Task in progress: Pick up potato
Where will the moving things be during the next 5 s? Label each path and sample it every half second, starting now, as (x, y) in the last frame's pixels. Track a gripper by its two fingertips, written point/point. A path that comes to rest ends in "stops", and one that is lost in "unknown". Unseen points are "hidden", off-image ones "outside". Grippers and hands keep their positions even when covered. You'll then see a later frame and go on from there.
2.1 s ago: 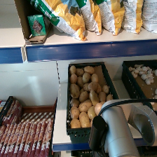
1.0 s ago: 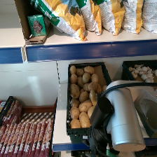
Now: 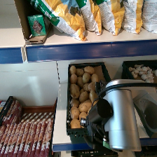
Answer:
black two-finger gripper: (86, 115)/(105, 120) (86, 109)/(104, 113) (85, 104)/(103, 109) (84, 99)/(101, 102) (83, 95)/(99, 98) (82, 93)/(98, 96) (83, 92)/(99, 94) (82, 93)/(98, 95) (82, 92)/(97, 94) (81, 93)/(96, 95) (83, 93)/(98, 95)

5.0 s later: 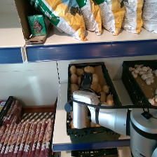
oblong potato: (94, 98) (94, 98) (94, 98) (94, 98) (94, 97) (93, 96) (92, 93) (90, 91) (89, 91) (89, 92) hidden
black two-finger gripper: (83, 93)/(98, 95) (83, 94)/(98, 97) (86, 96)/(100, 97) (86, 97)/(100, 98) (88, 97)/(99, 98) (89, 96)/(98, 97) (87, 93)/(97, 95) (85, 90)/(95, 92) (84, 90)/(94, 92) (84, 92)/(94, 93) (83, 94)/(93, 95)

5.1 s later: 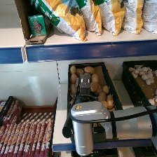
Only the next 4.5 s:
black two-finger gripper: (83, 94)/(93, 96) (83, 97)/(93, 98) (83, 100)/(94, 101) (84, 103)/(95, 104) (87, 107)/(98, 108) (89, 112)/(100, 112) (90, 117)/(101, 117) (90, 121)/(102, 121) (90, 123)/(102, 124) (90, 126)/(101, 127)

